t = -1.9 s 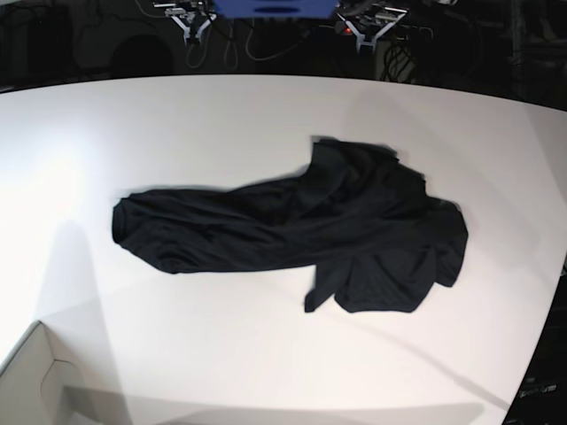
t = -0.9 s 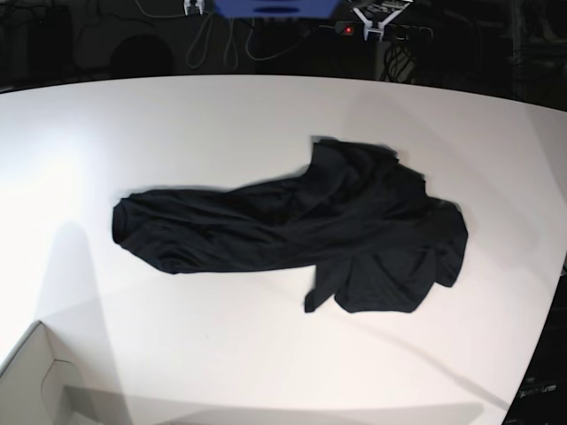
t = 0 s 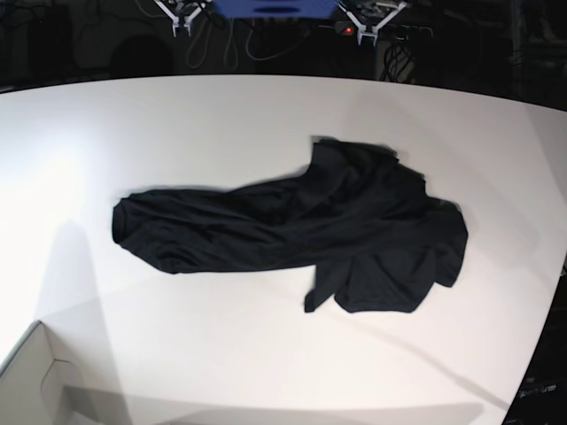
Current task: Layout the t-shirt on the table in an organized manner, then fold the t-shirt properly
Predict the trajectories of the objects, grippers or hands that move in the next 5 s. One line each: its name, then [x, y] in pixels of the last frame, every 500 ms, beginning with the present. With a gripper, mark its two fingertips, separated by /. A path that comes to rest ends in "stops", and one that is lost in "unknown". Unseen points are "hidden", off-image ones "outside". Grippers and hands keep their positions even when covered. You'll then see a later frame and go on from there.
robot's left gripper: [358, 6]/[358, 6] [359, 7]/[359, 7] [368, 10]/[367, 10] [366, 10]/[366, 10] outside [455, 75]/[455, 75] [483, 104]/[483, 104] [492, 121]/[468, 131] [493, 131]/[470, 141] [509, 130]/[486, 141] [509, 129]/[487, 141]
robot's right gripper: outside outside outside [186, 1]/[185, 1] outside [83, 53]/[82, 53] [103, 181]/[94, 181] [151, 222]/[124, 224] [156, 226]/[128, 226] [166, 235]/[138, 235] [151, 236]/[150, 236]

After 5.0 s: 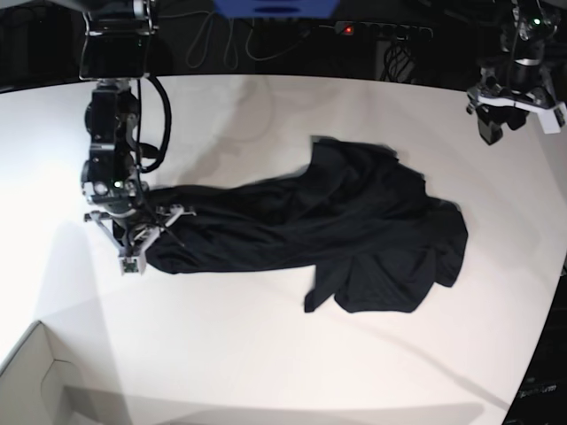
black t-shirt: [319, 227] [319, 227] [319, 227] [319, 227] [315, 227] [307, 223] [294, 216] [283, 214] stops
robot's left gripper: [509, 129]/[487, 141] [517, 130]/[495, 141] [516, 129]/[495, 141] [516, 129]/[495, 141] [516, 129]/[494, 141] [516, 129]/[494, 141] [497, 171]/[474, 182] [418, 168]/[392, 176] [406, 188]/[380, 197] [376, 192]/[375, 192] [377, 190]/[376, 191]
robot's right gripper: [151, 236]/[150, 236] [150, 235]/[144, 235] [166, 230]/[133, 230] [165, 227]/[154, 227] [149, 255]/[148, 255] [134, 241]/[132, 241] [84, 241]/[82, 241] [88, 245]/[86, 245] [90, 242]/[88, 242] [86, 242]/[84, 241] [83, 243]/[81, 243]

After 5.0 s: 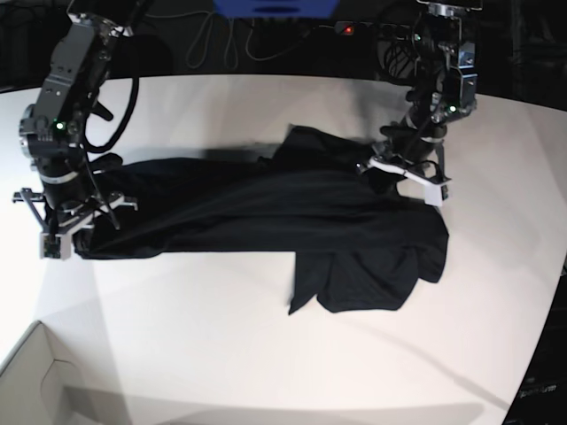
black t-shirt: [283, 213] [283, 213] [272, 220] [260, 252] [258, 307] [251, 343] [239, 342] [230, 288] [231, 268] [230, 263] [230, 261]
robot's left gripper: [377, 190]/[376, 191] [390, 183]/[362, 193] [384, 202]/[383, 203] [456, 285]/[454, 286] [476, 403]/[475, 404] outside [487, 399]/[486, 400] [379, 231]/[378, 232] [369, 192]/[368, 193] [346, 158]/[345, 158] [365, 174]/[346, 186]
robot's right gripper: [83, 243]/[81, 243] [83, 242]/[81, 242] [78, 244]/[76, 244] [82, 308]/[79, 308] outside outside [52, 421]/[50, 420] [7, 291]/[5, 290] outside [10, 216]/outside [98, 198]/[77, 200]

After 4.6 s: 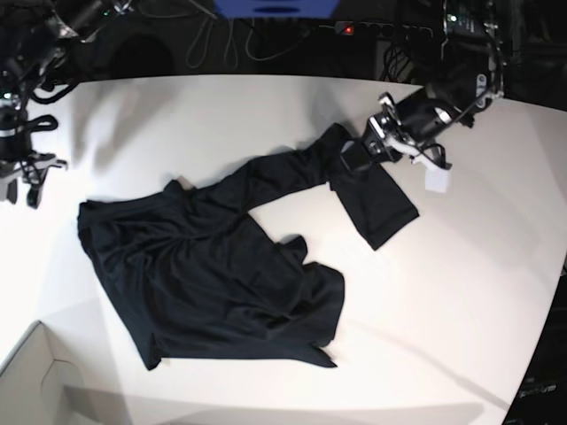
black t-shirt: [229, 262] [231, 261] [232, 260] [232, 259] [230, 258] [223, 249] [211, 235] [209, 232] [209, 232] [214, 236] [228, 237]
robot's left gripper: [347, 163]/[346, 164] [376, 181]/[353, 194] [427, 213]/[407, 233] [427, 217]/[409, 238] [433, 230]/[416, 253] [426, 240]/[411, 265] [383, 256]/[359, 278] [300, 260]/[263, 265] [315, 250]/[279, 256] [317, 247]/[316, 247] [442, 274]/[441, 274]
robot's right gripper: [28, 206]/[9, 202] [122, 198]/[100, 201] [168, 187]/[147, 192] [187, 184]/[161, 192] [174, 189]/[168, 190] [81, 179]/[79, 179] [24, 168]/[22, 168] [41, 165]/[39, 165] [44, 169]/[43, 169] [49, 178]/[48, 178] [53, 176]/[52, 176]

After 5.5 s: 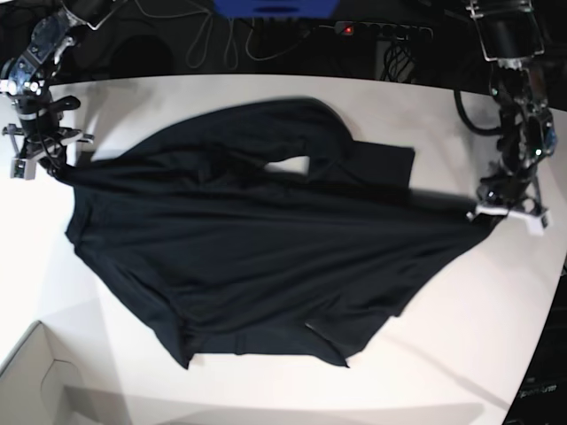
black t-shirt: [257, 230] [299, 212] [298, 207] [297, 207] [297, 207] [297, 207] [297, 207] [298, 206] [297, 206] [295, 206] [284, 206]
robot's left gripper: [487, 226]/[486, 226] [527, 180]/[526, 180] [514, 153]/[513, 154] [526, 167]/[512, 181] [505, 284]/[487, 296] [439, 330]/[417, 334] [421, 299]/[399, 299] [452, 283]/[432, 287] [470, 278]/[450, 283] [469, 279]/[448, 285] [448, 321]/[427, 328]
robot's right gripper: [56, 172]/[55, 171] [98, 165]/[97, 165] [95, 164]/[94, 164] [95, 163]/[77, 163] [86, 175]/[68, 175] [72, 167]/[54, 167] [72, 169]/[53, 169] [70, 193]/[51, 193] [131, 248]/[113, 252] [145, 264]/[129, 266] [87, 250]/[72, 247]

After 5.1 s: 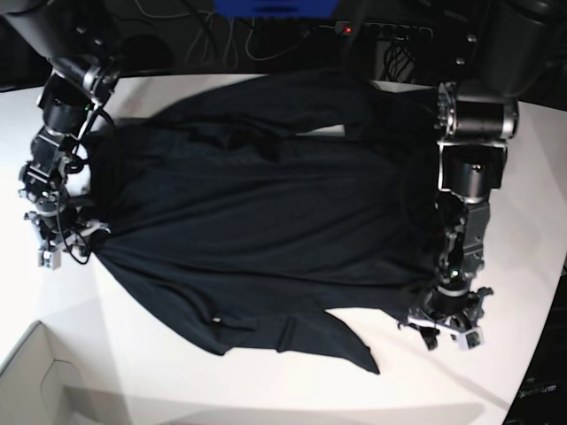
black t-shirt: [282, 206] [282, 208] [283, 209] [283, 209] [283, 209] [283, 209] [277, 208] [245, 211] stops
robot's left gripper: [447, 335]/[426, 343] [439, 282]/[417, 288] [473, 242]/[452, 249] [468, 250]/[447, 257] [501, 227]/[480, 236] [509, 207]/[489, 216] [509, 203]/[489, 213] [499, 211]/[479, 221] [453, 207]/[431, 213] [454, 196]/[432, 202] [435, 248]/[411, 253]
robot's right gripper: [86, 249]/[70, 246] [83, 264]/[66, 260] [105, 258]/[89, 255] [65, 237]/[49, 232] [115, 269]/[98, 270] [119, 272]/[102, 271] [102, 262]/[101, 262] [69, 254]/[68, 254] [71, 255]/[46, 251] [89, 207]/[60, 206] [94, 186]/[67, 185]

